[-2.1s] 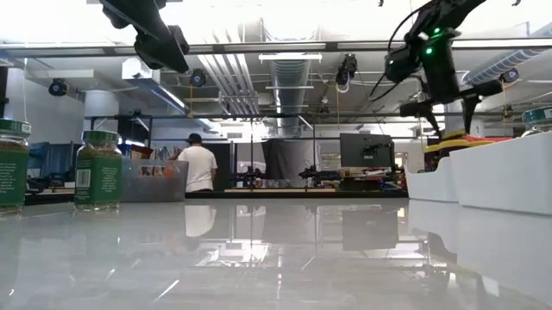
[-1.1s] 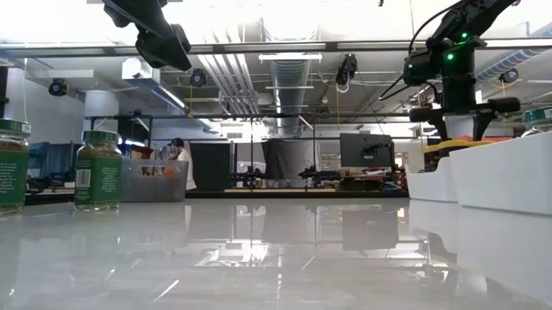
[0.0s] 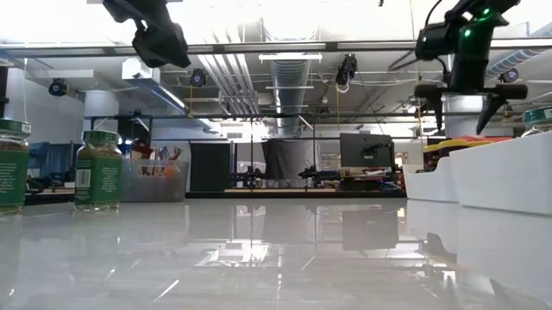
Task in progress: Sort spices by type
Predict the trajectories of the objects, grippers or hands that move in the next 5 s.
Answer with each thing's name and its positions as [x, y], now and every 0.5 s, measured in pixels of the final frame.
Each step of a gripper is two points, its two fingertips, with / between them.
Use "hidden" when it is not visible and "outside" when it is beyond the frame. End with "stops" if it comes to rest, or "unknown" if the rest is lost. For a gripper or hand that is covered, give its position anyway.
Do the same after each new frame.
green-lidded spice jar: [98, 171] [98, 171] [98, 171] [98, 171] [98, 171] [98, 171] [100, 171] [129, 163] [216, 138] [251, 153] [279, 164]
robot's left gripper: [185, 63]/[170, 30] [133, 43]/outside [78, 39]/outside [88, 102]/[100, 92] [88, 124]/[114, 118] [89, 145]/[116, 145] [84, 162]/[109, 168] [119, 168]/[128, 168] [222, 132]/[203, 135] [256, 152]/[231, 156] [283, 162]/[259, 168]
robot's right gripper: [441, 131]/[476, 132] [361, 78]/[383, 93] [298, 35]/[317, 56] [283, 24]/[304, 47] [297, 10]/[316, 36] [304, 8]/[321, 34] [309, 5]/[324, 31] outside outside outside/[398, 13] outside/[394, 9]

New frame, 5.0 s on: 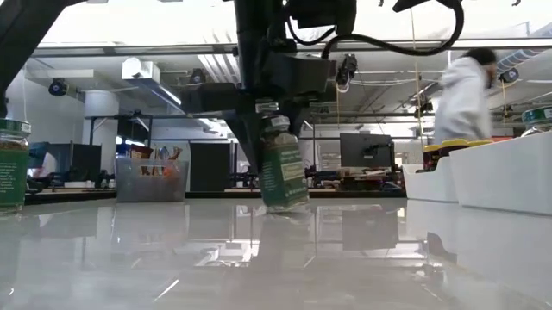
green-lidded spice jar: [281, 164] [282, 166] [282, 167] [283, 168] [283, 168] [283, 168] [283, 168] [283, 168] [283, 168] [286, 161] [318, 113]
robot's left gripper: [284, 162]/[259, 168] [290, 161]/[260, 170] [287, 151]/[259, 163] [260, 127]/[239, 134] [187, 67]/[185, 57] [163, 71]/[180, 49] [169, 88]/[190, 73] [170, 104]/[191, 94] [158, 105]/[178, 99] [143, 101]/[157, 101] [158, 96]/[173, 92]
robot's right gripper: outside/[394, 9] outside/[392, 7] outside outside outside/[329, 11] [305, 20]/[281, 47] [299, 41]/[271, 65] [299, 92]/[268, 106] [304, 130]/[270, 137] [300, 141]/[276, 145] [317, 93]/[297, 101]

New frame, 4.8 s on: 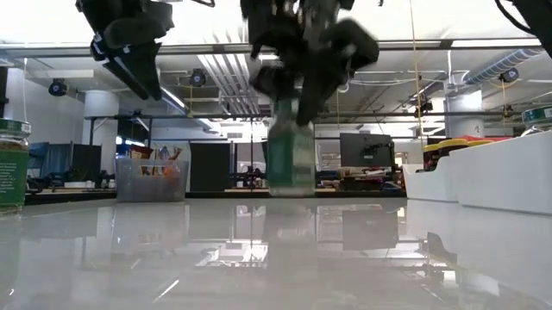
green-lidded spice jar: [291, 147] [373, 45] [461, 88] [506, 119] [518, 132] [520, 138] [519, 155] [521, 157] [523, 160] stops
robot's left gripper: [147, 99]/[157, 100] [164, 91]/[177, 89] [177, 87]/[192, 85] [180, 86]/[196, 83] stops
robot's right gripper: [303, 124]/[283, 129] [377, 17]/[360, 36] [469, 54]/[461, 65] [524, 100]/[508, 110] [521, 101]/[505, 112] [522, 101]/[506, 112] [533, 124]/[514, 131] [527, 134]/[508, 140] [535, 130]/[509, 141] [517, 103]/[491, 120] [494, 106]/[489, 114]

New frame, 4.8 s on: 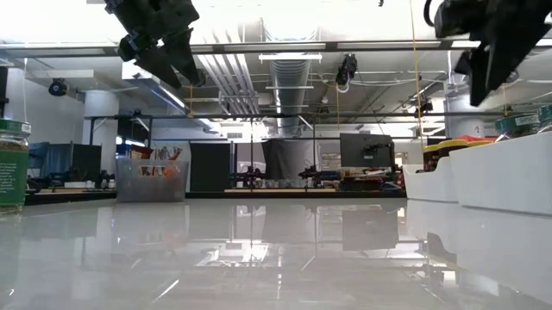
robot's left gripper: [181, 87]/[196, 82] [181, 87]/[197, 82] [181, 86]/[194, 82] [175, 88]/[186, 87] [175, 87]/[186, 86] [173, 88]/[183, 88] [173, 88]/[183, 88] [173, 88]/[183, 88] [173, 88]/[183, 88] [172, 87]/[182, 87] [162, 63]/[165, 44]
robot's right gripper: [489, 85]/[473, 100] [486, 120]/[492, 122] [504, 144]/[506, 145] [503, 146]/[505, 147] [510, 140]/[512, 140] [522, 140]/[524, 140] outside outside outside outside [444, 68]/[445, 69]

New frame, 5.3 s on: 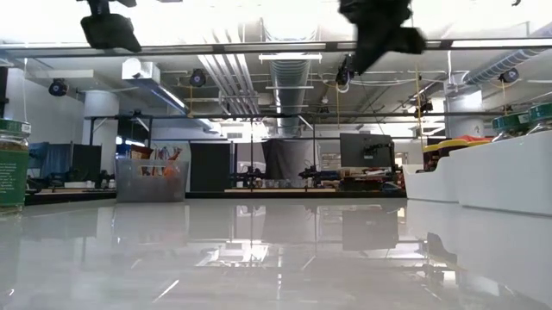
green-lidded spice jar: [6, 168] [6, 168] [11, 176] [21, 193] [23, 193] [23, 193] [21, 193] [35, 187] [179, 117] [293, 111] [320, 145]
robot's left gripper: [139, 50]/[134, 11] [38, 96]/[38, 83] outside/[2, 121] [15, 134]/[20, 128] [47, 147]/[17, 144] [46, 175]/[3, 174] [38, 192]/outside [30, 205]/[2, 210] [195, 139]/[190, 129] [303, 95]/[314, 80] [322, 137]/[341, 133]
robot's right gripper: [361, 71]/[362, 72] [317, 81]/[318, 81] [318, 78]/[320, 79] [321, 79]/[322, 80] [322, 72]/[323, 73] [340, 53]/[341, 55] [343, 52]/[344, 54] [361, 40]/[362, 41] [392, 8]/[393, 9] outside outside

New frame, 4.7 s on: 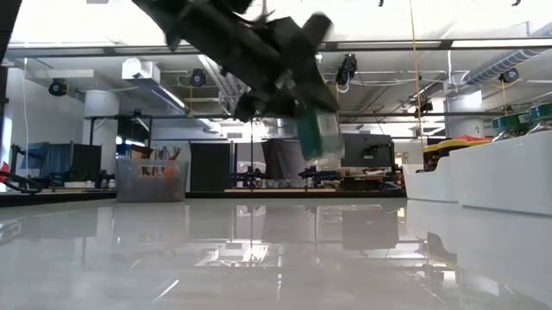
green-lidded spice jar: [317, 130] [322, 154] [325, 169] [323, 169] stops
robot's left gripper: [319, 116]/[334, 104] [318, 154]/[337, 151] [324, 163]/[345, 161] [323, 157]/[343, 155] [324, 160]/[344, 156] [323, 158]/[344, 154] [319, 163]/[341, 160] [319, 167]/[346, 162] [303, 168]/[337, 163] [284, 157]/[316, 150] [248, 135]/[254, 128]
robot's right gripper: outside outside outside outside outside outside outside outside outside outside outside/[408, 10]

